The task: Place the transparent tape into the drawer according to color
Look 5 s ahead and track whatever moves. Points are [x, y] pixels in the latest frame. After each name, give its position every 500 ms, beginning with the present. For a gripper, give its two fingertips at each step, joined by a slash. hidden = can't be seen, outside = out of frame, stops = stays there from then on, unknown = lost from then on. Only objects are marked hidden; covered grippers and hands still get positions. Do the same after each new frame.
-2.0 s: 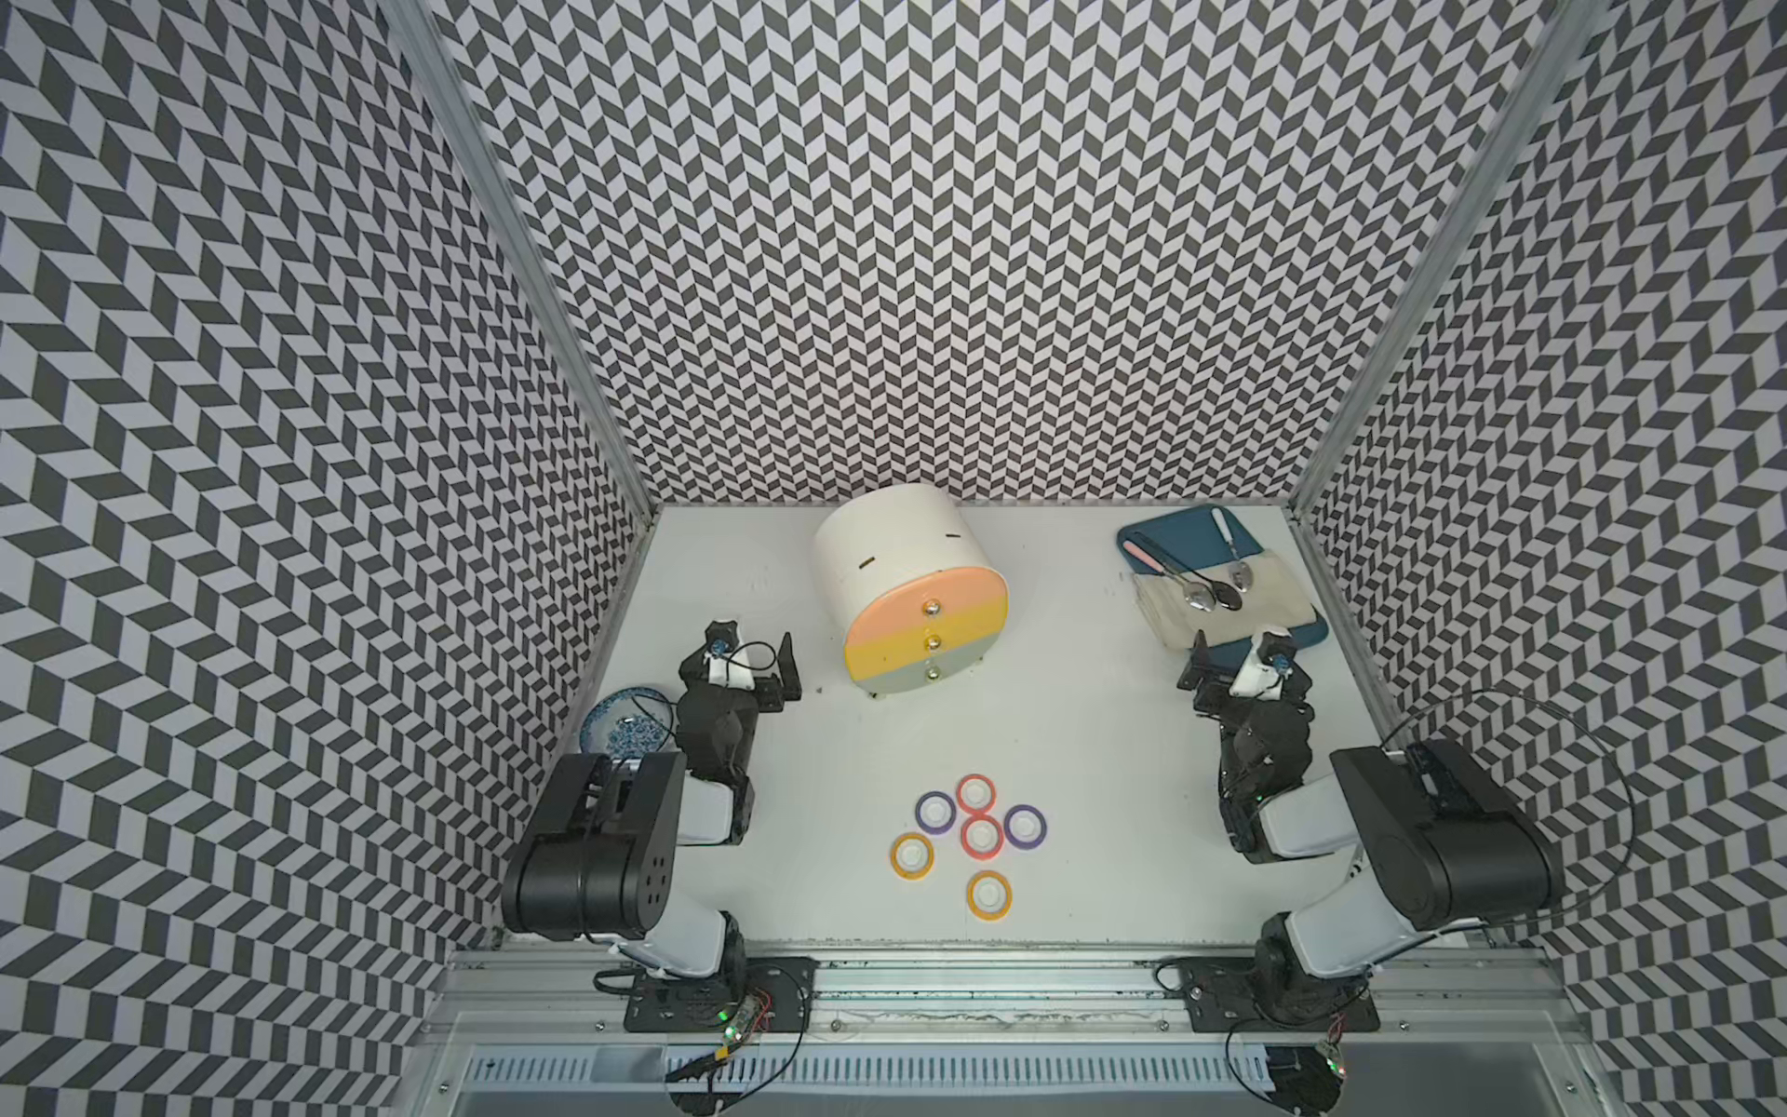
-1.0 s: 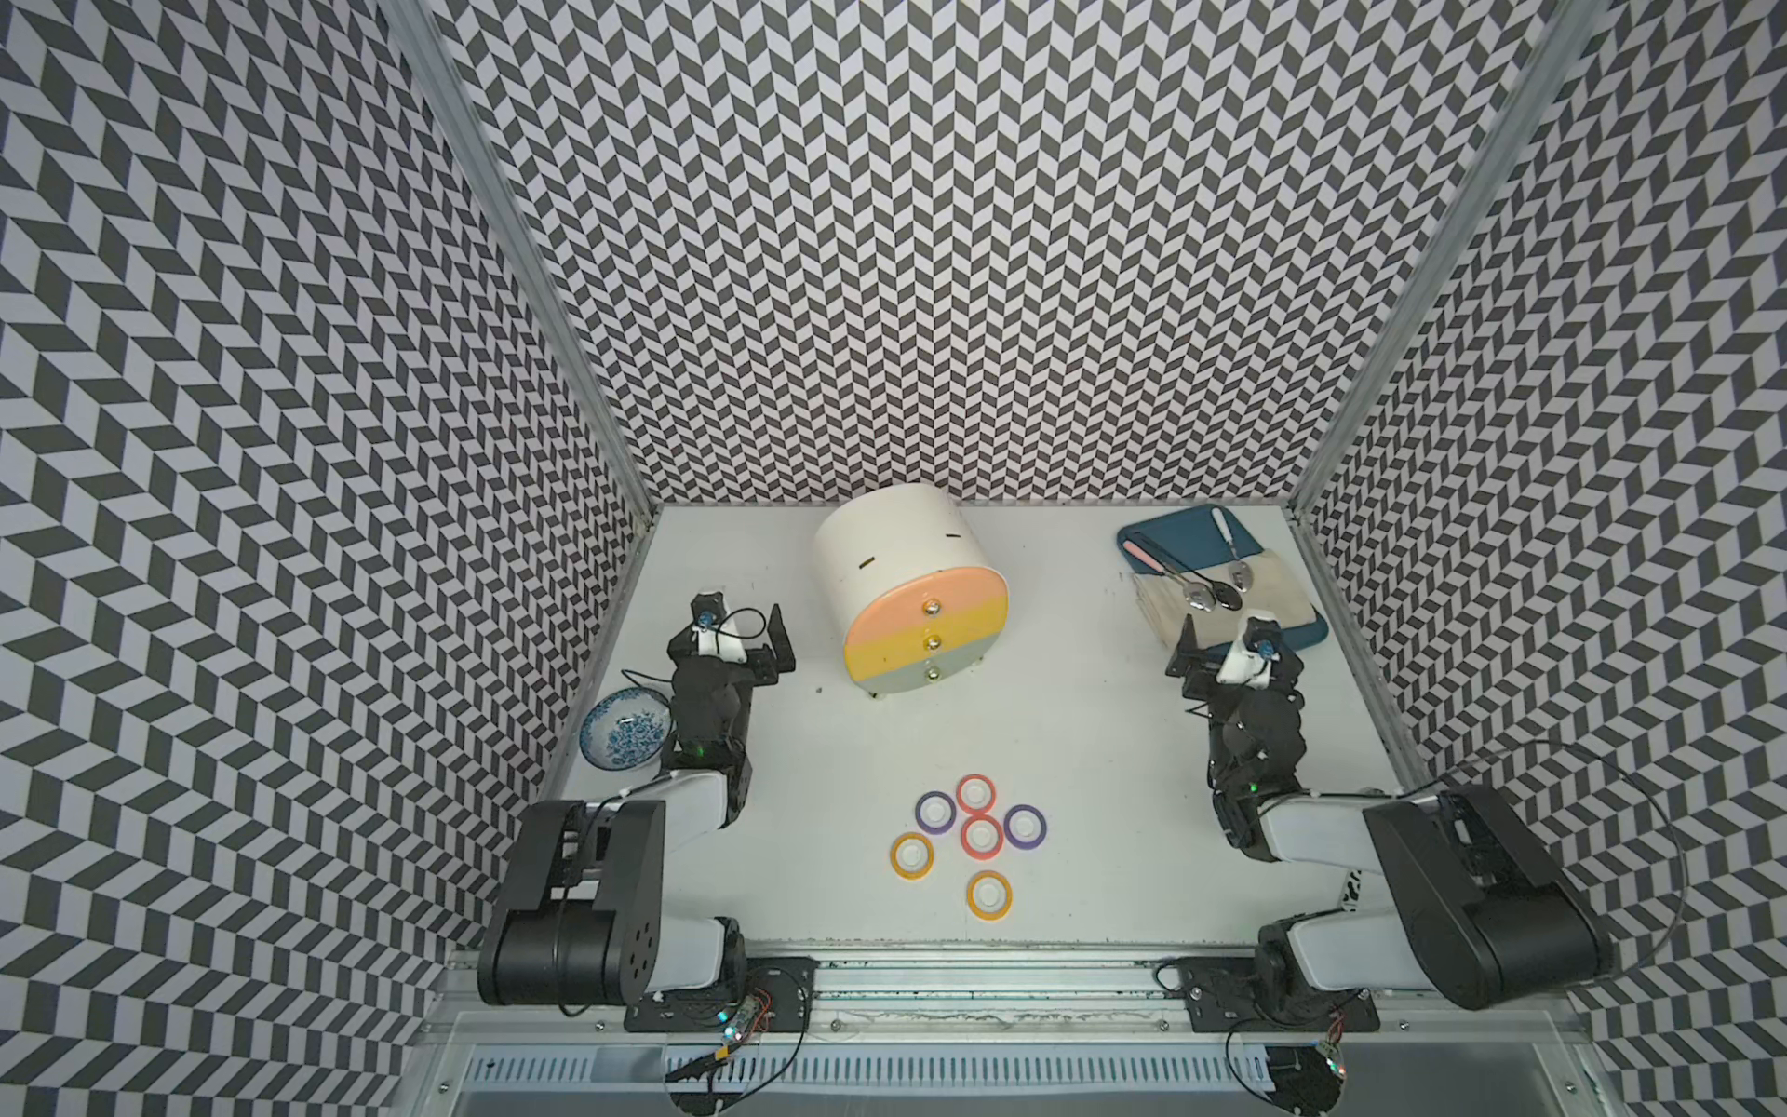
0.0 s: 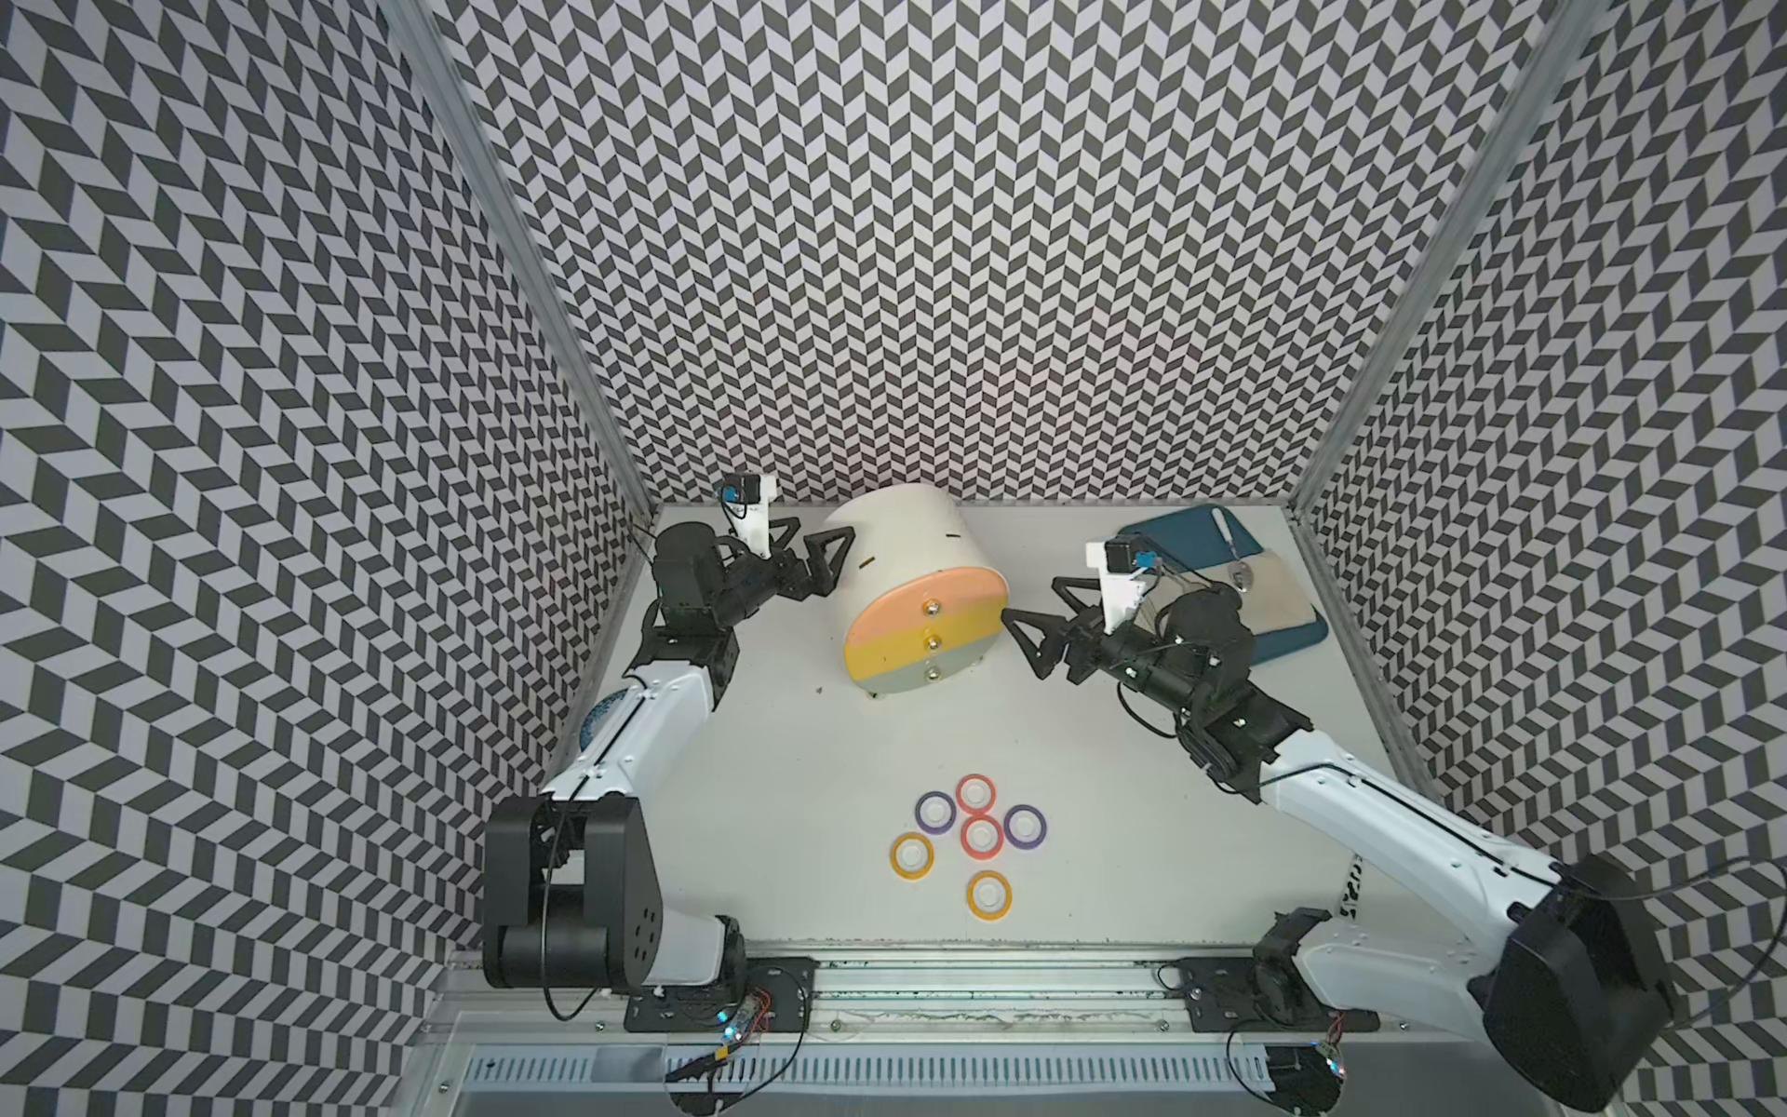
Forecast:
orange drawer: [921, 586] [921, 586] [921, 586] [924, 586] [924, 586] [924, 586] [927, 586] [930, 586] [934, 592] [940, 605] [947, 615]
robot's left gripper: [799, 521]/[852, 532] [822, 539]/[871, 546] [836, 532]/[886, 542] [838, 554]/[888, 564] stops
robot's right gripper: [1001, 615]/[1048, 586] [956, 647]/[1007, 614] [947, 647]/[1003, 617] [919, 628]/[974, 609] [931, 620]/[978, 609] [926, 611]/[969, 602] [924, 601]/[962, 595] [929, 604]/[951, 600] [931, 606]/[947, 603] [939, 637]/[956, 633] [948, 660]/[965, 656]

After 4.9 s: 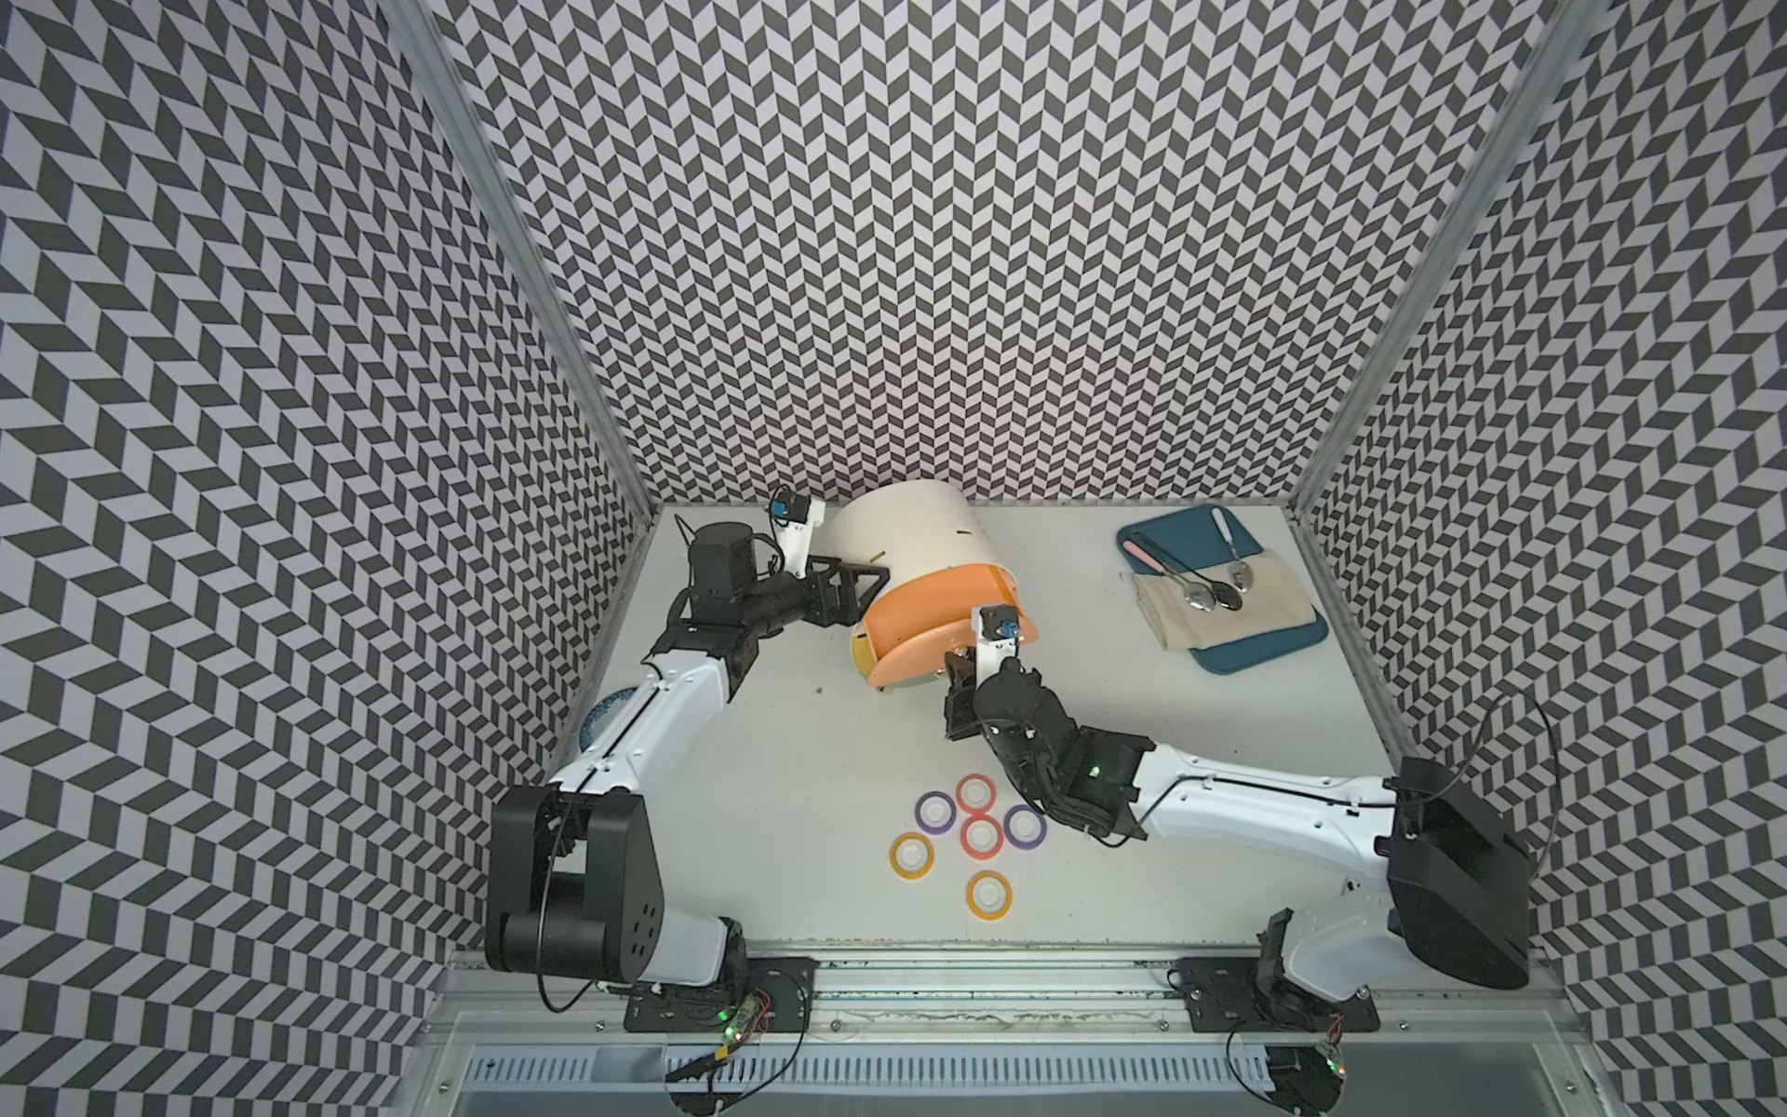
robot's left gripper: [842, 564]/[888, 575] [842, 564]/[888, 575] [842, 564]/[889, 575] [841, 564]/[889, 575] [841, 564]/[889, 574] [823, 573]/[875, 581] [808, 660]/[862, 657] [807, 691]/[861, 685] stops
robot's right gripper: [947, 658]/[964, 655] [950, 663]/[966, 660] [952, 665]/[968, 661] [938, 676]/[998, 661] [924, 687]/[997, 665] [935, 722]/[1002, 689] [1001, 796]/[1056, 769] [1022, 817]/[1066, 793] [1028, 818]/[1064, 798] [1028, 828]/[1058, 810] [1034, 827]/[1052, 816]

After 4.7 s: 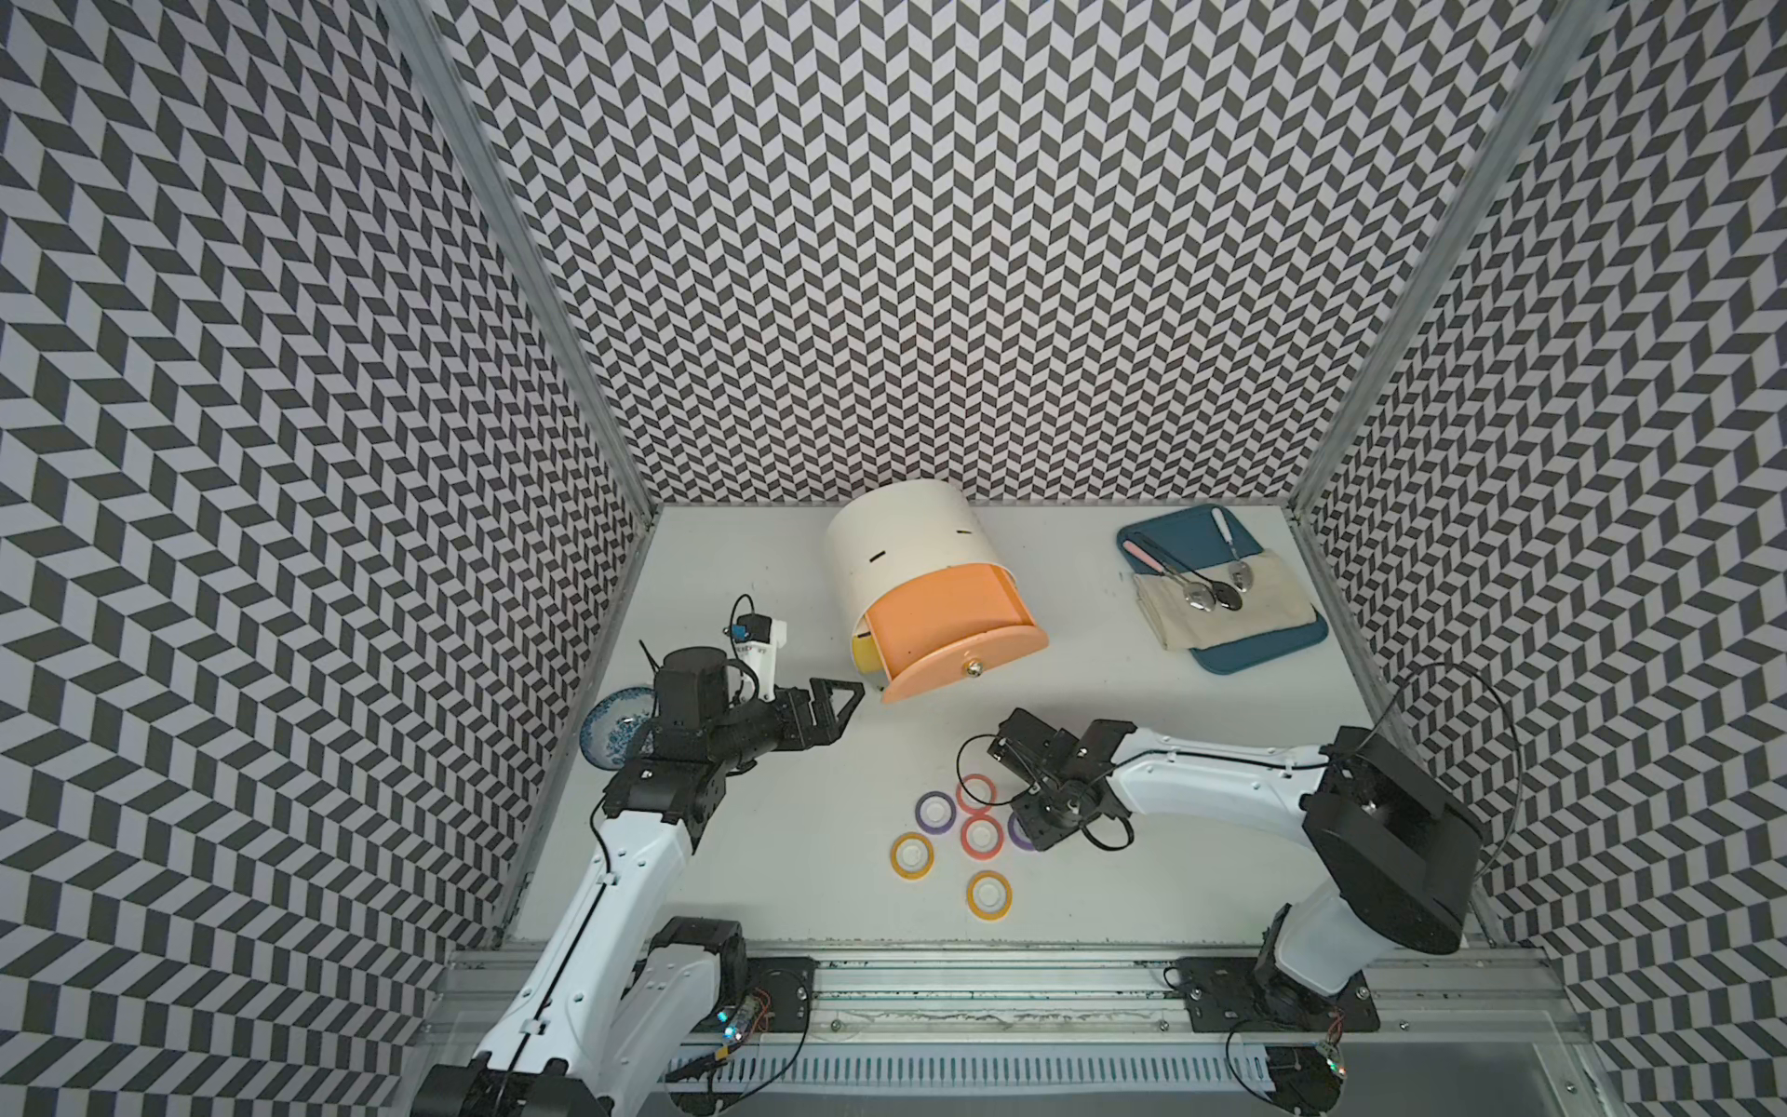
purple tape ring: [1025, 827] [1025, 827] [1026, 826] [1032, 817] [1025, 762] [1011, 639] [988, 606] [981, 630] stops
robot's left gripper: [808, 694]/[861, 689] [810, 694]/[862, 689] [810, 694]/[862, 689] [810, 694]/[862, 689] [808, 692]/[861, 688] [806, 692]/[860, 688] [826, 713]/[881, 708] [839, 729]/[898, 725] [869, 767]/[934, 773] [880, 799]/[945, 812] [886, 804]/[941, 815]
robot's right gripper: [1033, 827]/[1057, 812] [1034, 827]/[1047, 819] [1036, 825]/[1046, 818] [1041, 815]/[1052, 809] [1034, 757]/[1045, 751] [1024, 634]/[1037, 630] [995, 601]/[1008, 597] [970, 609]/[1011, 595] [985, 610]/[1054, 587] [1028, 640]/[1103, 618] [1051, 645]/[1126, 627]

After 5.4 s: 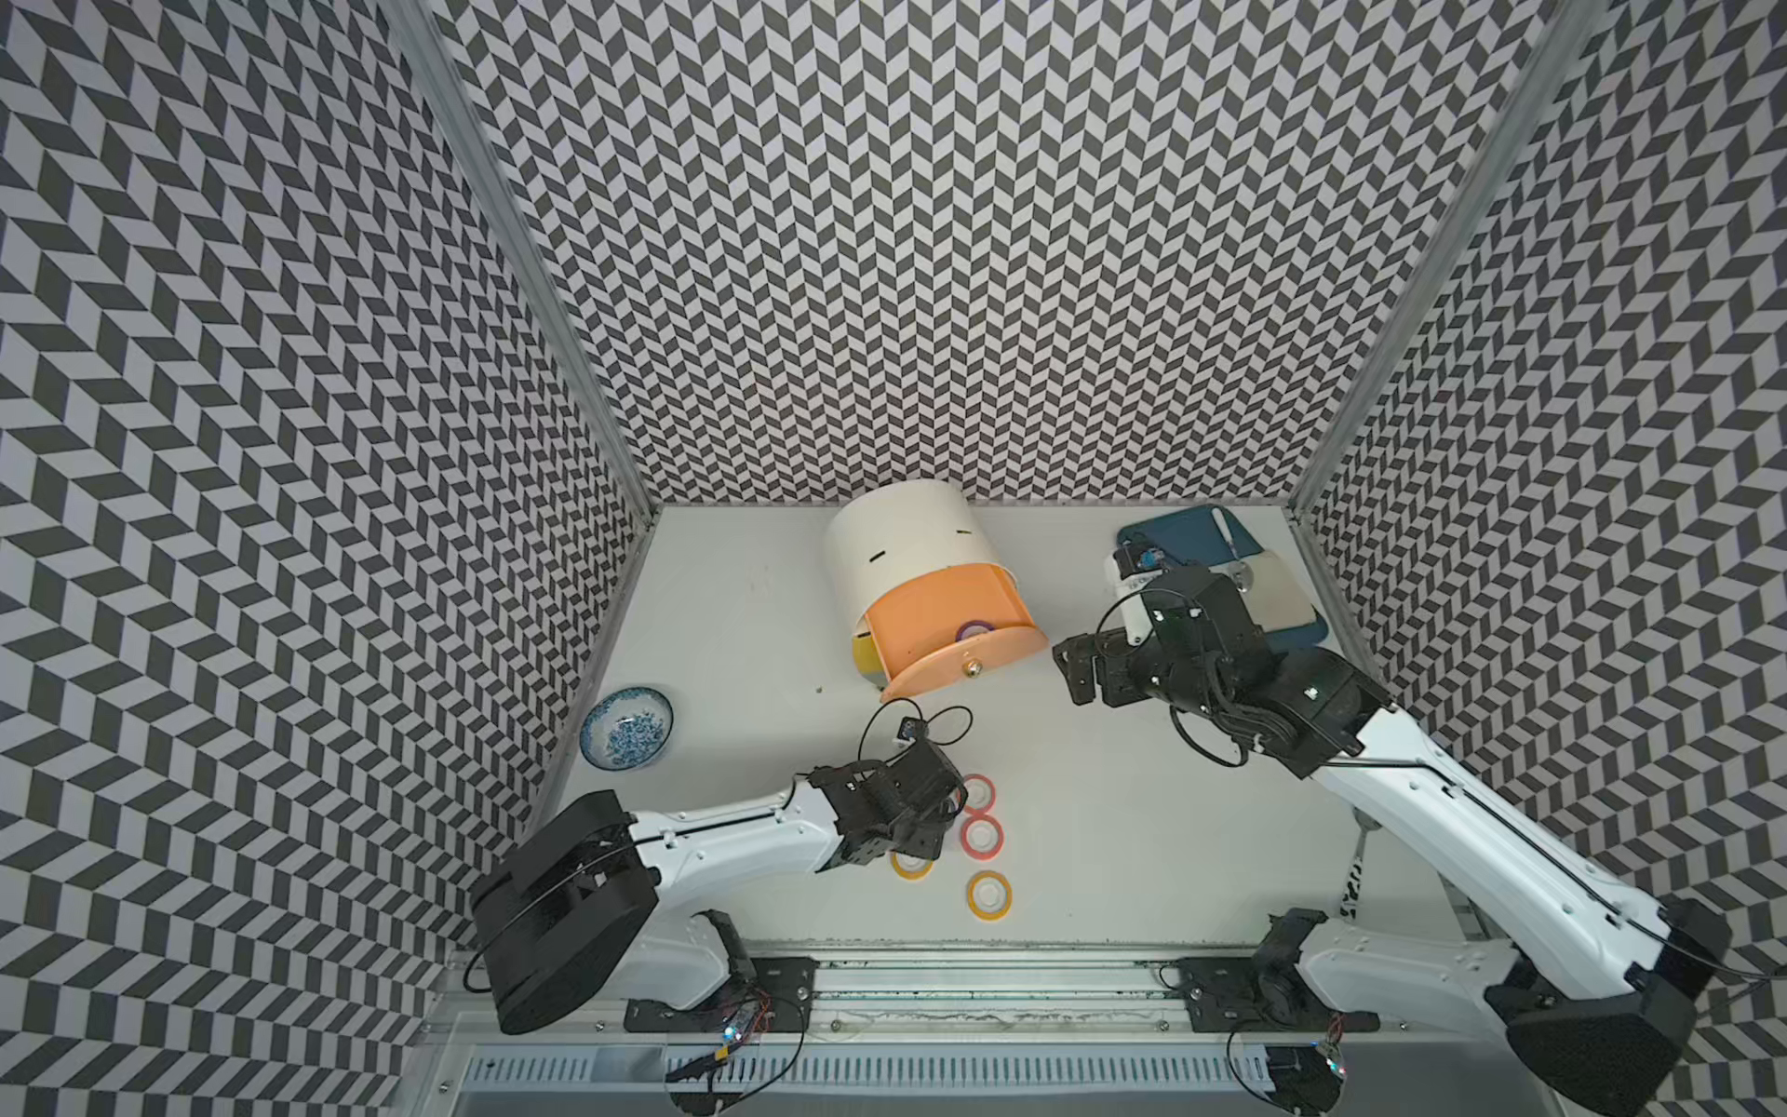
purple tape ring: hidden hidden hidden hidden hidden hidden hidden [913, 775] [893, 708] [892, 630] [906, 609]
robot's left gripper: [888, 810]/[936, 821] [894, 805]/[936, 816] [904, 802]/[939, 812] [915, 810]/[935, 818] [921, 811]/[933, 815] [919, 807]/[930, 811] [903, 801]/[915, 804] [876, 797]/[888, 799] [861, 711]/[875, 711] [864, 615]/[877, 615] [876, 607]/[900, 609]

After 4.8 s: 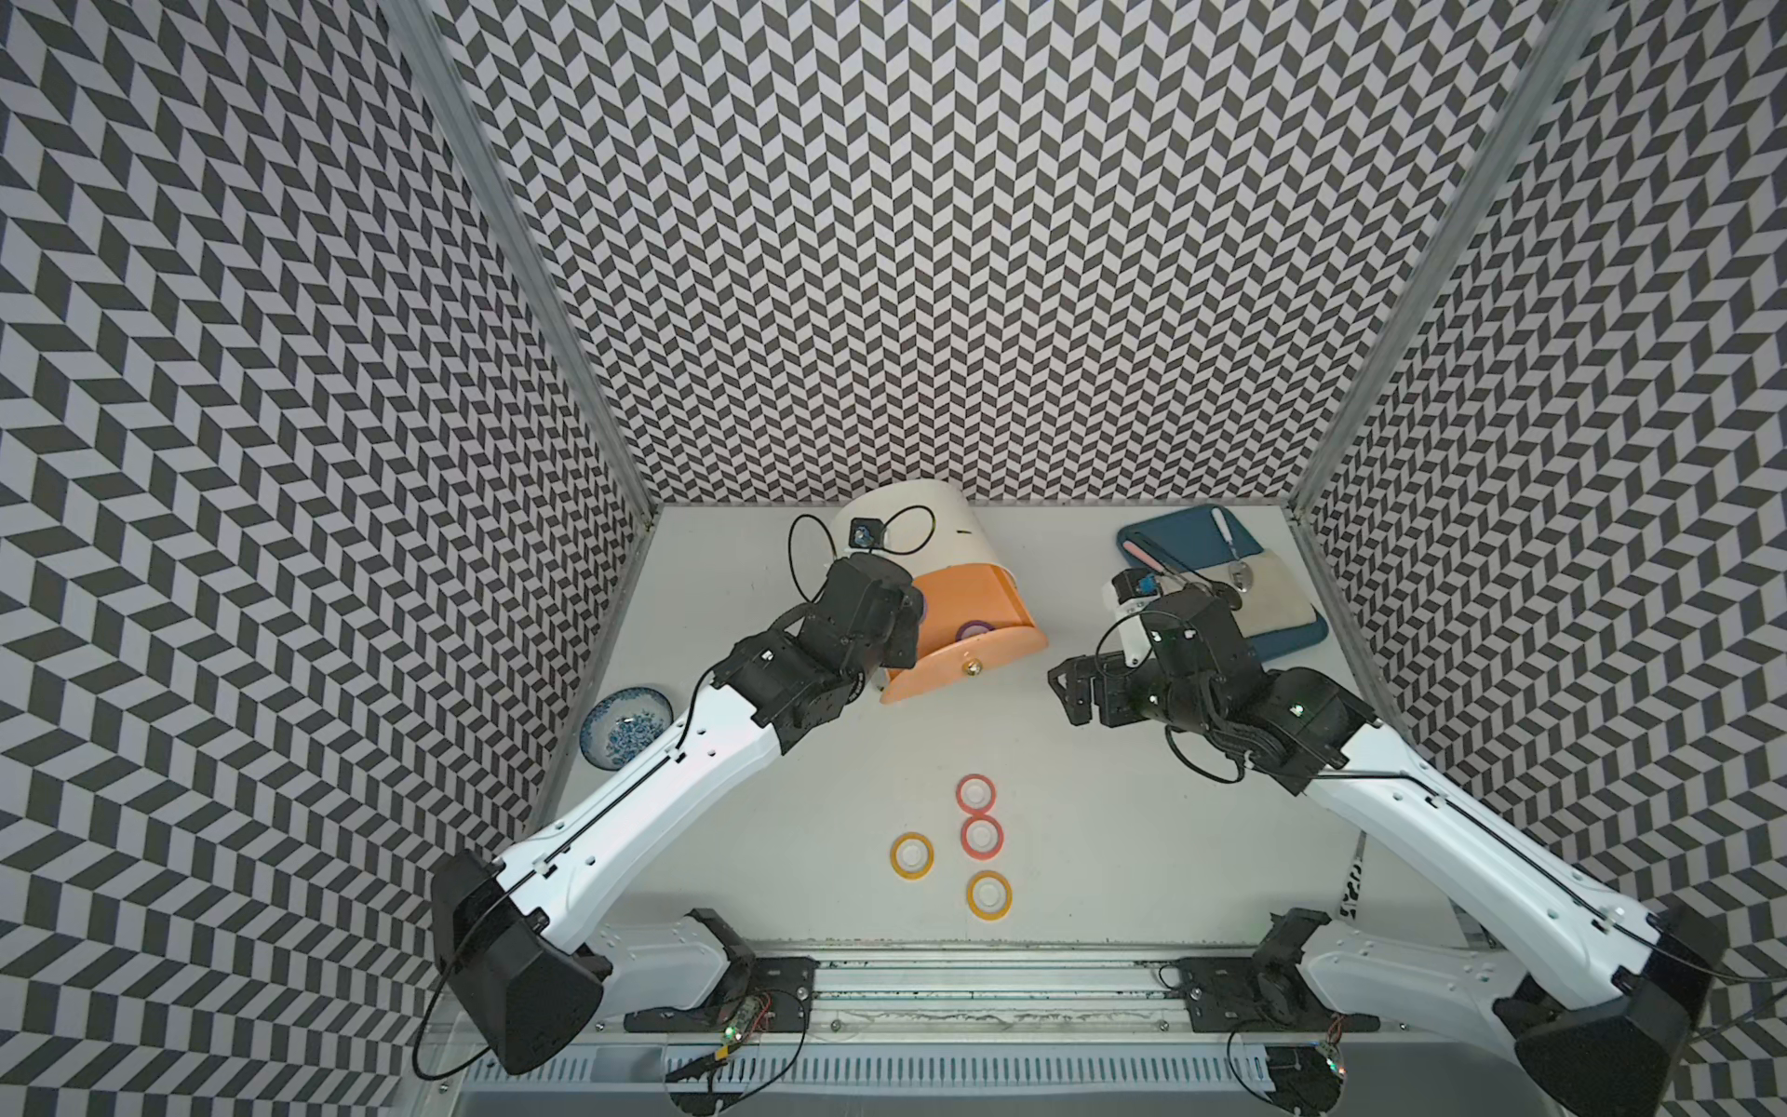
orange drawer: [952, 626] [952, 626] [952, 626] [952, 626] [952, 626] [949, 622] [942, 615] [934, 606] [928, 596] stops
robot's left gripper: [880, 605]/[892, 606] [869, 603]/[925, 608] [828, 563]/[901, 560] [833, 565]/[895, 556] stops
robot's right gripper: [1052, 676]/[1122, 663] [1032, 678]/[1098, 663] [991, 706]/[1050, 683] [974, 696]/[1022, 679] [971, 697]/[998, 688] [964, 681]/[982, 675] [957, 653]/[968, 650] [939, 623]/[951, 620] [930, 606]/[942, 603] [925, 597]/[937, 594] [926, 592]/[938, 589]

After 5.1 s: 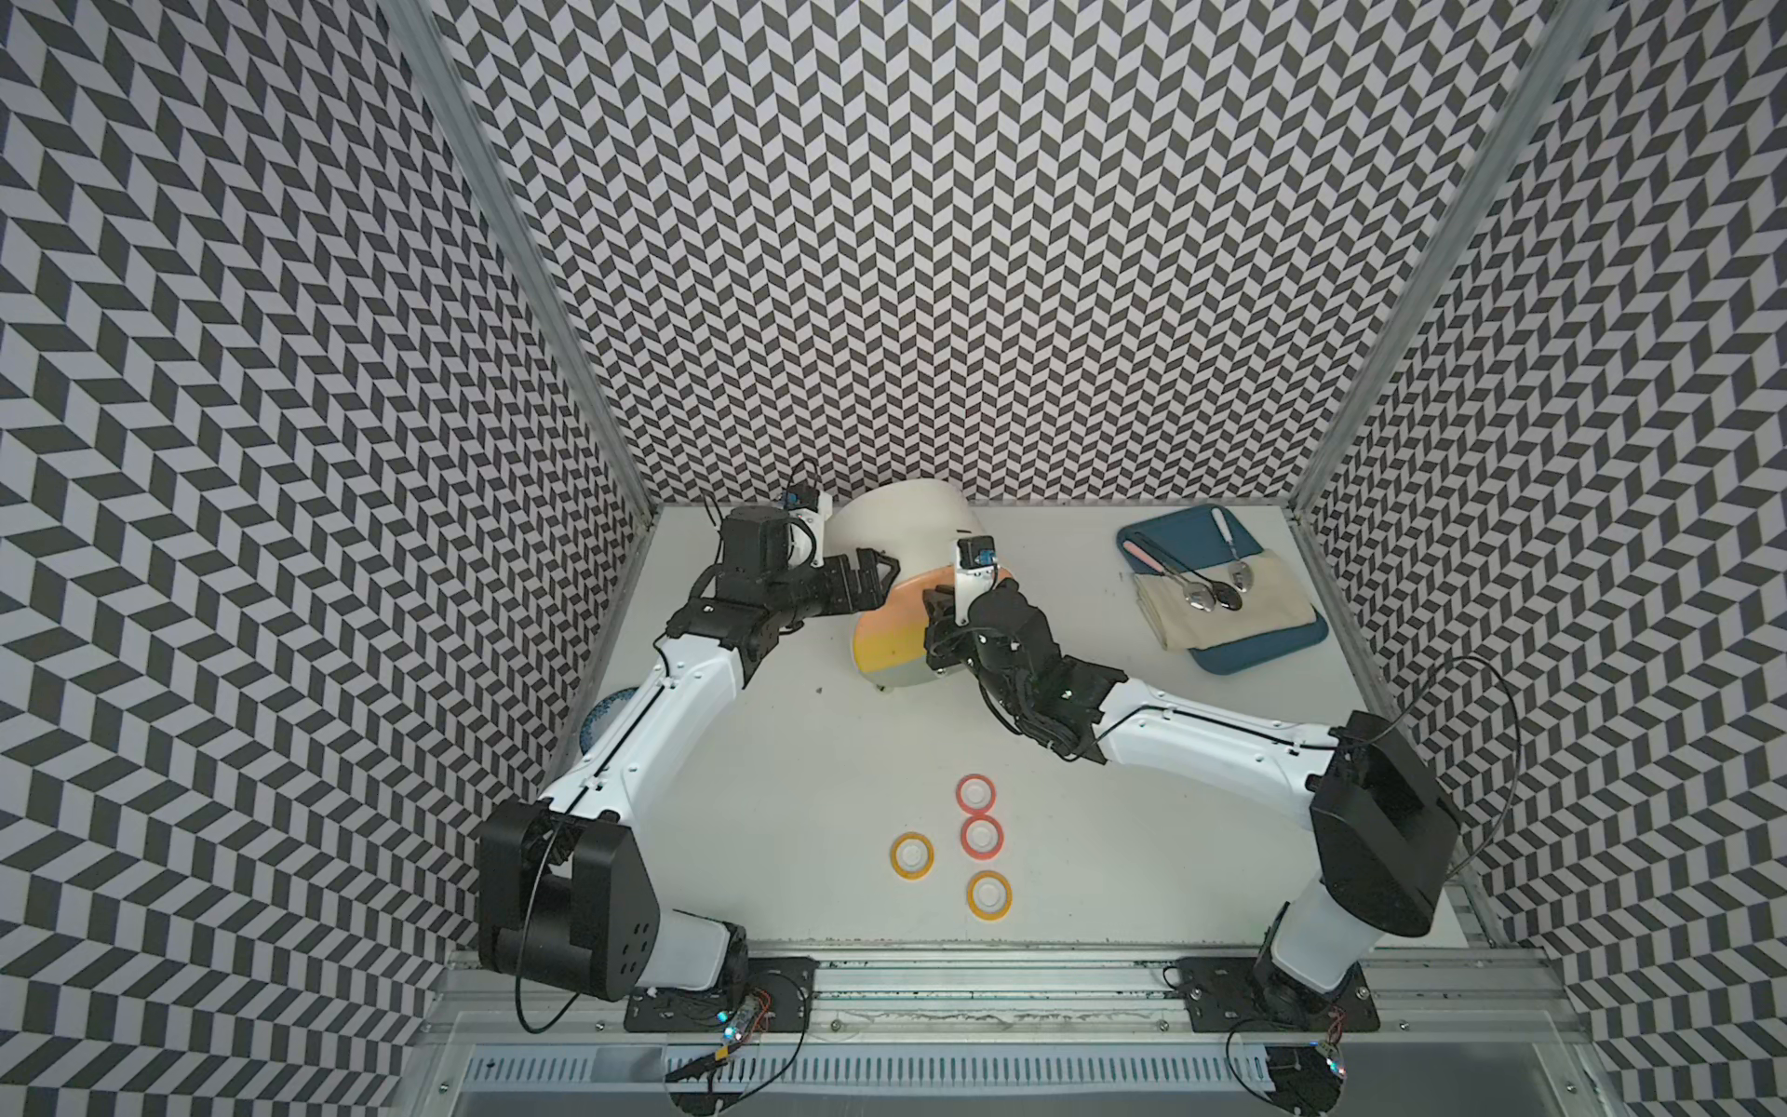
robot's right gripper: [926, 593]/[938, 590] [937, 639]/[970, 632] [929, 651]/[960, 646] [928, 645]/[956, 641] [925, 638]/[945, 636] [930, 637]/[943, 636] [932, 643]/[945, 642] [943, 688]/[956, 686] [944, 701]/[962, 698] [923, 714]/[982, 702] [932, 764]/[992, 740]

